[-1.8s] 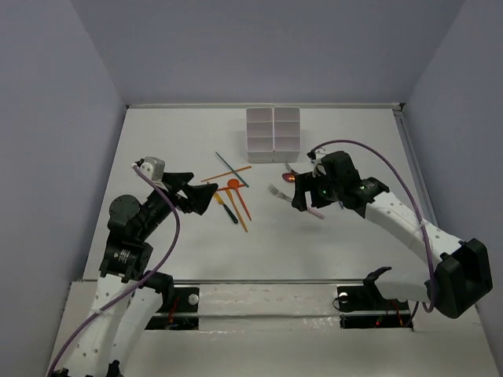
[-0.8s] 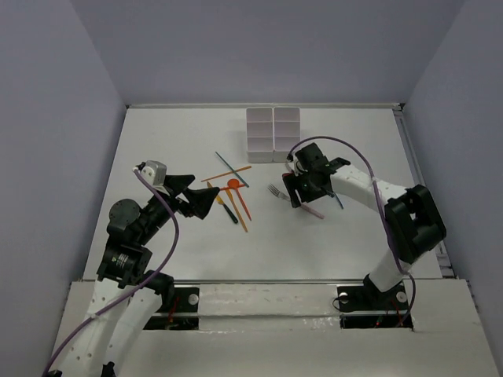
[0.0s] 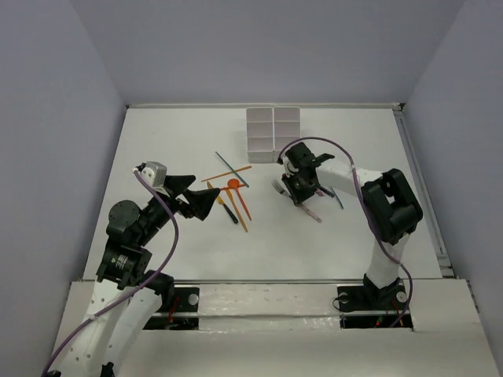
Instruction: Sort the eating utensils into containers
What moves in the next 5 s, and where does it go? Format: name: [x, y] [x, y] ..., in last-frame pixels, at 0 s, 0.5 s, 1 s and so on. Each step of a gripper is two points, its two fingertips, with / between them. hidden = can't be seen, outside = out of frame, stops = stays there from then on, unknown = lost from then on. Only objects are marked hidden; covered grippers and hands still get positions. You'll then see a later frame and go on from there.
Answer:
silver fork with pink handle: [297, 201] [283, 161] [274, 118] [291, 107] [291, 116] [281, 129] [272, 137] stops
blue metal fork: [329, 184] [329, 184] [329, 184] [329, 184] [329, 184] [329, 184] [329, 184] [329, 184] [329, 184] [329, 183] [333, 173]
right gripper: [296, 204]/[300, 201] [282, 166]/[286, 164] [272, 124]/[277, 122] [288, 112]/[292, 111] [288, 120]/[293, 120] [285, 131]/[291, 132] [294, 144]/[302, 147] [326, 172]/[335, 175] [321, 183]/[331, 182] [323, 175]/[327, 174] [329, 165]/[333, 164]

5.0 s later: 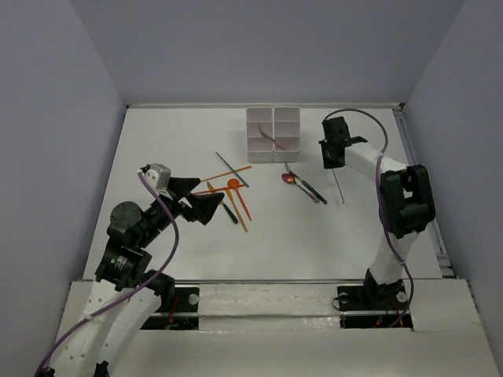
blue metal fork: [335, 177] [309, 126] [292, 120] [279, 128] [270, 139] [267, 145] stops
silver fork with dark green handle: [306, 185] [306, 185] [306, 185] [306, 185] [306, 185] [306, 185] [306, 185] [306, 185] [310, 182] [302, 149] [292, 124]
right gripper: [330, 168]/[335, 167] [307, 123]/[312, 123] [290, 116]/[295, 116] [278, 122]/[284, 124] [283, 131]/[291, 134] [295, 147]/[304, 150] [299, 165]/[307, 166] [302, 183]/[309, 181] [308, 185]/[313, 182] [300, 150]/[305, 148] [290, 128]/[295, 127]

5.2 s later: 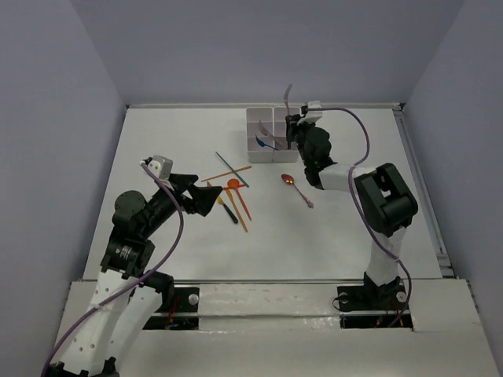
silver fork with dark green handle: [288, 116] [288, 112] [277, 130] [270, 142] stops
iridescent copper spoon: [296, 189] [296, 189] [296, 189] [296, 189] [296, 189] [296, 189] [295, 188] [293, 185] [292, 161] [287, 114] [288, 106]
right gripper: [286, 122]/[291, 122] [285, 117]/[290, 117] [282, 128]/[287, 130] [280, 139]/[288, 143] [287, 169]/[296, 173] [289, 184]/[299, 182] [290, 188]/[298, 185] [290, 183]/[295, 182] [291, 160]/[296, 159] [286, 116]/[291, 116] [286, 109]/[291, 109]

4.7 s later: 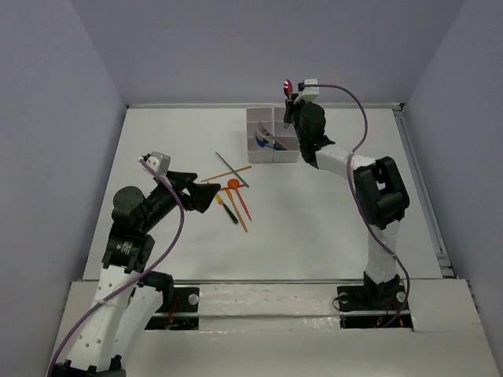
iridescent copper spoon: [287, 102] [289, 109] [287, 116] [282, 124] [280, 125] stops
orange plastic spoon: [239, 197] [239, 197] [239, 197] [239, 197] [239, 197] [239, 197] [239, 197] [240, 198] [237, 182] [273, 131] [291, 104]
right gripper: [285, 105]/[290, 105] [286, 112]/[291, 112] [286, 116]/[292, 116] [285, 118]/[292, 119] [267, 154]/[276, 154] [241, 200]/[251, 200] [238, 204]/[247, 201] [240, 204]/[246, 201] [240, 190]/[245, 187] [273, 138]/[278, 137] [289, 108]/[293, 108]

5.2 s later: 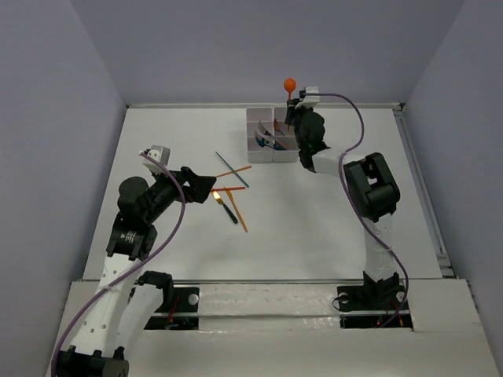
orange plastic spoon: [289, 101] [288, 108] [285, 114] [280, 121] stops
gold knife with dark handle: [222, 203] [222, 203] [222, 203] [222, 203] [222, 203] [221, 204] [220, 205] [221, 211] [216, 188] [265, 117] [285, 90]
right gripper: [287, 105]/[292, 105] [285, 113]/[290, 113] [280, 121]/[285, 122] [267, 131]/[275, 135] [242, 183]/[251, 186] [230, 207]/[239, 206] [225, 218]/[233, 213] [228, 220]/[233, 216] [226, 200]/[230, 197] [266, 131]/[270, 130] [283, 103]/[288, 103]

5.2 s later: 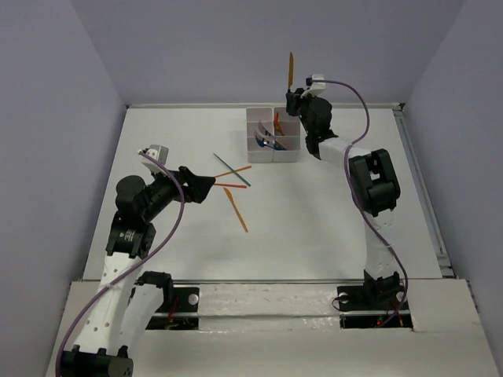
gold knife with dark handle: [290, 84] [287, 88] [285, 91] [284, 104] hidden hidden hidden [296, 120] stops
left gripper: [183, 167]/[215, 178] [182, 167]/[215, 177] [182, 167]/[215, 177] [182, 167]/[215, 177] [180, 167]/[213, 177] [180, 167]/[211, 176] [185, 169]/[213, 177] [190, 172]/[215, 179] stops
right gripper: [287, 97]/[292, 97] [284, 100]/[289, 100] [283, 103]/[288, 103] [280, 112]/[288, 112] [282, 115]/[291, 118] [277, 124]/[287, 129] [260, 162]/[268, 163] [242, 200]/[250, 197] [235, 214]/[242, 210] [237, 212]/[242, 209] [243, 214]/[248, 210]

